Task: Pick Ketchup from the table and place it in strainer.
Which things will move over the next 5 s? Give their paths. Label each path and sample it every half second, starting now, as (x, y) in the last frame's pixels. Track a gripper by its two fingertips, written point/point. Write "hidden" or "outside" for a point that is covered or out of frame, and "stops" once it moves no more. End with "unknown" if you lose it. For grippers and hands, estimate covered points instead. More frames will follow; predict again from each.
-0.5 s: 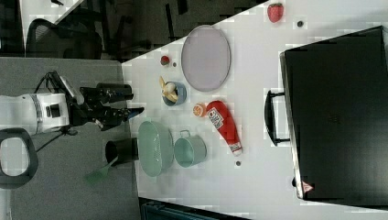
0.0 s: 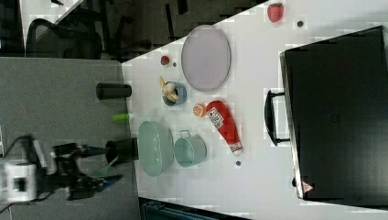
red ketchup bottle: (224, 125) (224, 125) (224, 125) (224, 125) (225, 125) (224, 125) (220, 123) (185, 123) (152, 125) (132, 138) (123, 146)
robot gripper: (121, 177)/(109, 150) (150, 156)/(139, 139) (179, 135)/(170, 127) (205, 115)/(197, 115) (222, 119)/(212, 119) (233, 122)/(222, 122) (231, 122)/(222, 122) (197, 122)/(187, 123) (165, 125)/(155, 126) (144, 139)/(135, 139) (133, 147)/(125, 147)

